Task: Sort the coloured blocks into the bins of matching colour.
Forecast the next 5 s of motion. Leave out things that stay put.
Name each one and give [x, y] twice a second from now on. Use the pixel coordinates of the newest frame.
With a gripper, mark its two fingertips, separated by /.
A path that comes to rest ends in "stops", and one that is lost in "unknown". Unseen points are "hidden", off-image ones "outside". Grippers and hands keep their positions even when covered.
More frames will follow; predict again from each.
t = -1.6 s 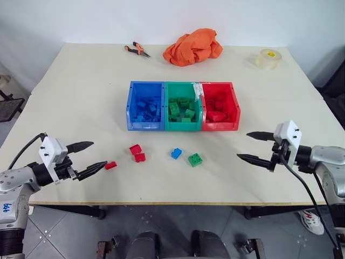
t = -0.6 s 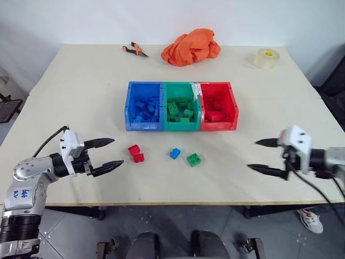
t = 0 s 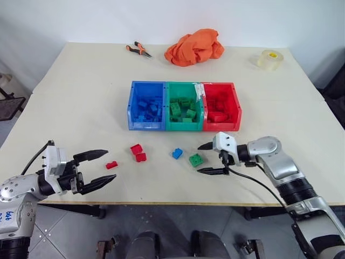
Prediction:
green block: [196, 160] [192, 125] [186, 100] [178, 114] [178, 115] [177, 115] [176, 115] [175, 115] stops
blue block: [177, 154] [175, 154] [173, 154] [174, 154] [175, 154] [174, 154] [173, 154] [171, 144] [156, 122] [138, 115] [138, 116]
narrow red block: [112, 165] [109, 166] [107, 167] [108, 167] [109, 166] [108, 167] [107, 168] [106, 168] stops
square red block: [136, 149] [134, 150] [132, 151] [133, 150] [134, 150] [133, 150] [132, 151] [131, 151] stops
square red block: [141, 158] [139, 158] [137, 159] [138, 159] [139, 158] [138, 159] [137, 159] [136, 159] stops
left gripper: [108, 152]/[116, 175] [116, 148]/[124, 172] [121, 144]/[129, 170] [119, 146]/[127, 171] [110, 152]/[117, 177] [108, 153]/[116, 178] [106, 153]/[116, 179] [106, 151]/[116, 176] [107, 148]/[118, 173] [104, 150]/[116, 174] [89, 156]/[104, 178]
right gripper: [197, 149]/[197, 170] [194, 117]/[188, 134] [191, 91]/[181, 105] [199, 101]/[188, 122] [236, 156]/[235, 181] [205, 152]/[204, 174] [173, 148]/[174, 167] [166, 139]/[165, 151] [155, 107]/[151, 122] [154, 97]/[146, 117] [185, 120]/[184, 145]

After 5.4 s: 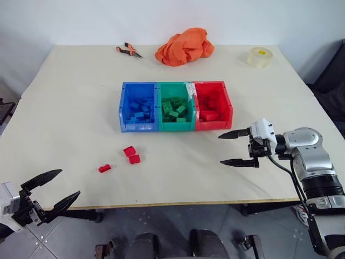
green block: [174, 115] [177, 114] [177, 114] [180, 114] [186, 115] [186, 115] [185, 114] stops
blue block: [139, 115] [142, 115] [142, 115] [145, 114] hidden hidden hidden [148, 113] stops
narrow red block: [105, 168] [108, 167] [107, 167] [119, 149] [178, 108] [223, 98] [222, 102] [220, 105] stops
square red block: [129, 152] [133, 151] [132, 151] [135, 149] [141, 148] hidden hidden [137, 148] stops
square red block: [134, 159] [137, 159] [137, 159] [140, 158] [145, 156] hidden hidden [142, 156] stops
left gripper: [63, 170]/[80, 191] [85, 163]/[102, 179] [107, 156]/[115, 169] [122, 146]/[125, 151] [181, 105]/[183, 111] [224, 95]/[227, 100] [207, 84]/[214, 99] [178, 82]/[189, 105] [124, 132]/[131, 153] [118, 140]/[128, 158] [134, 137]/[142, 151]
right gripper: [218, 138]/[220, 162] [209, 138]/[210, 162] [208, 137]/[208, 161] [215, 135]/[212, 160] [232, 133]/[225, 157] [240, 142]/[230, 165] [237, 137]/[227, 160] [231, 132]/[223, 156] [225, 132]/[220, 156] [225, 134]/[223, 159] [227, 138]/[224, 163]

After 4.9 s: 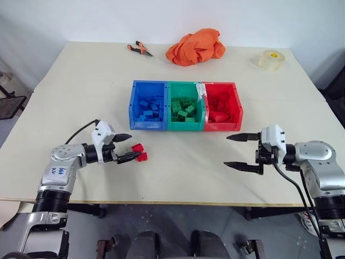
square red block: [137, 148] [136, 144] [147, 127] [200, 110] [222, 115] [221, 117] [220, 118] [222, 119] stops
square red block: [142, 157] [142, 157] [144, 156] hidden hidden hidden [142, 156] [144, 156] [144, 156] [176, 127] [216, 105]
left gripper: [132, 136]/[142, 153] [140, 140]/[144, 146] [152, 124]/[156, 132] [204, 94]/[211, 103] [206, 90]/[216, 103] [163, 117]/[171, 133] [121, 144]/[125, 163] [138, 144]/[143, 163] [146, 150]/[149, 160] [178, 122]/[182, 131] [213, 94]/[220, 103]
right gripper: [226, 138]/[224, 163] [230, 139]/[225, 163] [230, 138]/[226, 162] [238, 144]/[230, 168] [239, 145]/[231, 170] [234, 141]/[228, 166] [229, 138]/[224, 162] [229, 138]/[224, 162] [232, 141]/[227, 165] [237, 142]/[230, 166] [241, 143]/[231, 167]

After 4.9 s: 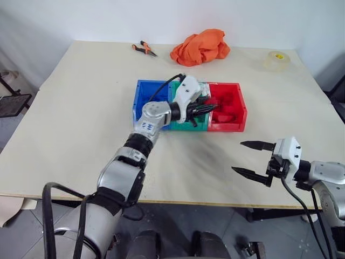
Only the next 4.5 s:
green block: hidden [187, 114] [185, 114] [186, 115] [184, 114] [184, 114] [183, 115] [180, 115] stops
narrow red block: [224, 106] [225, 106] [223, 106] [224, 107] [222, 106] [223, 106] [221, 106] [218, 106] stops
square red block: [223, 119] [224, 119] [222, 118] [223, 119] [220, 119] [221, 119] [219, 119] [216, 118] stops
square red block: [212, 103] [230, 113] [228, 136] [226, 150] [224, 150] [225, 151] [225, 148] [224, 134] [218, 112] [213, 107]
left gripper: [211, 97]/[218, 105] [218, 82]/[231, 95] [194, 83]/[205, 99] [177, 103]/[184, 121] [162, 127]/[168, 146] [133, 149]/[133, 173] [132, 153]/[133, 177] [132, 151]/[135, 175] [132, 139]/[138, 161] [128, 126]/[137, 146]
right gripper: [240, 143]/[231, 167] [242, 143]/[232, 167] [240, 140]/[231, 164] [238, 140]/[232, 164] [249, 148]/[243, 172] [240, 146]/[230, 165] [230, 144]/[223, 156] [224, 130]/[217, 138] [222, 101]/[210, 115] [217, 87]/[203, 106]

